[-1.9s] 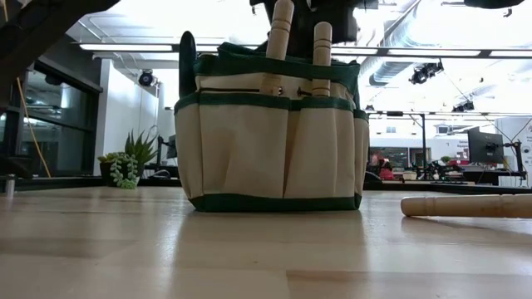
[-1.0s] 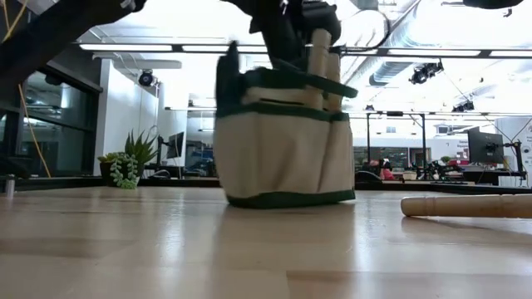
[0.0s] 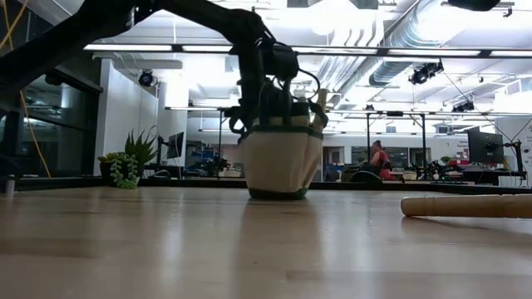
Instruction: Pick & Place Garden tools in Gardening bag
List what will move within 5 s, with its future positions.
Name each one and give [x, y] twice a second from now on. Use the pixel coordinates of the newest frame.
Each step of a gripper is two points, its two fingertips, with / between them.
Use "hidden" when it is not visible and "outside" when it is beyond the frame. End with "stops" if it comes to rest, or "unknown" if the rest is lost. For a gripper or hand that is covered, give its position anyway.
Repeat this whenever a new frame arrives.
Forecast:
robot's left gripper: [258, 146]/[258, 146] [270, 144]/[272, 144] [264, 131]/[277, 125] [261, 79]/[273, 70] [304, 1]/outside outside outside outside outside outside outside
robot's right gripper: outside outside outside outside outside outside [315, 4]/[343, 37] [293, 72]/[326, 93] [292, 84]/[326, 105] [300, 109]/[335, 125] [307, 113]/[321, 119]

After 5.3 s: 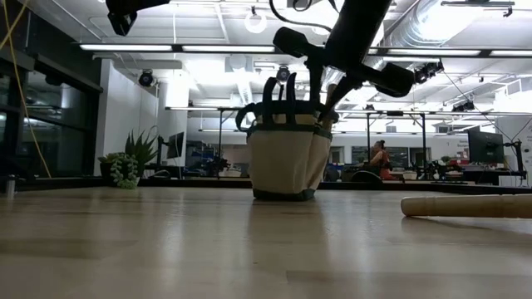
beige and green gardening bag: [288, 149] [290, 149] [316, 147] [324, 146] [321, 146] stops
robot's left gripper: outside outside outside outside outside outside outside [214, 1]/outside [214, 1]/outside [212, 9]/outside [205, 21]/outside
robot's right gripper: [310, 115]/[317, 118] [319, 121]/[320, 121] [362, 102]/[362, 102] [370, 111]/[370, 111] [345, 114]/[345, 114] [347, 130]/[347, 131] [350, 132]/[350, 132] [349, 125]/[351, 127] [347, 108]/[355, 115] [382, 62]/[389, 77] [438, 37]/[442, 56]

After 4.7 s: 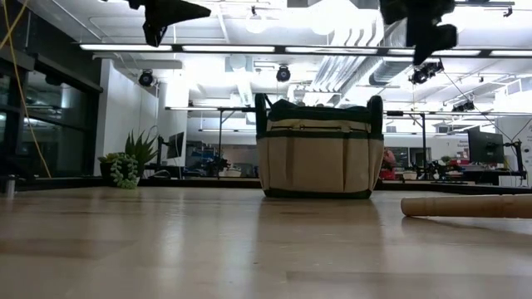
robot's left gripper: [211, 10]/outside [190, 23]/outside [162, 36]/[153, 12] [146, 66]/[137, 43] [144, 68]/[135, 46] [141, 84]/[132, 63] [134, 108]/[126, 90] [133, 112]/[125, 95] stops
robot's right gripper: [408, 48]/[415, 65] [456, 27]/[459, 54] [503, 86]/[497, 109] [484, 142]/[491, 155] [462, 176]/[473, 182] [422, 181]/[435, 184] [443, 194]/[452, 195] [475, 196]/[482, 199] [431, 196]/[442, 196] [499, 206]/[488, 209] [443, 207]/[444, 204]

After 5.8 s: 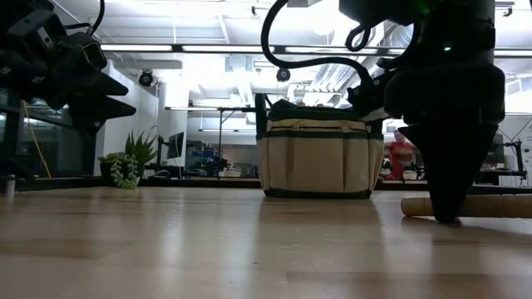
wooden-handled hand rake: [495, 206] [497, 205] [488, 185] [415, 123] [342, 78] [325, 85] [320, 80] [325, 80] [323, 90] [318, 104] [316, 105]
robot's right gripper: [440, 221]/[448, 217] [453, 223]/[459, 221] [450, 212]/[457, 212] [357, 119]/[364, 123] [308, 64]/[315, 67] [306, 69]/[312, 70] [307, 70]/[312, 71] [310, 60]/[316, 61] [310, 75]/[315, 76] [307, 87]/[312, 87] [306, 86]/[311, 86]

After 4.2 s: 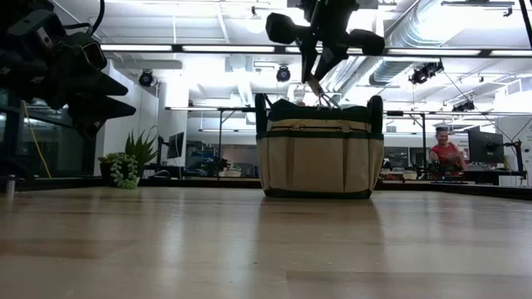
wooden-handled hand rake: [321, 94] [317, 104] [315, 99] [314, 93] [316, 98] [317, 104] [315, 111] [315, 107] [314, 104] [316, 105] [319, 110]
robot's right gripper: [309, 80]/[314, 80] [306, 89]/[311, 89] [306, 83]/[311, 83] [309, 70]/[315, 70] [311, 76]/[316, 77] [312, 80]/[317, 80] [309, 88]/[314, 88] [309, 83]/[314, 83] [307, 79]/[312, 79] [305, 88]/[310, 88] [310, 93]/[316, 93]

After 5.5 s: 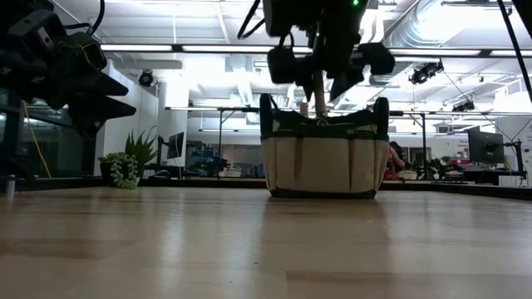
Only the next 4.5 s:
wooden-handled hand rake: [322, 115] [311, 113] [308, 113] [308, 113] [308, 113] [308, 113] [308, 114] [313, 119] [317, 121] [318, 121]
robot's right gripper: [312, 98]/[332, 96] [323, 69]/[342, 70] [310, 68]/[311, 68] [271, 64]/[271, 64] [277, 41]/[277, 41] [286, 35]/[286, 35] [282, 59]/[282, 59] [297, 71]/[297, 71] [319, 81]/[319, 81] [309, 66]/[309, 66]

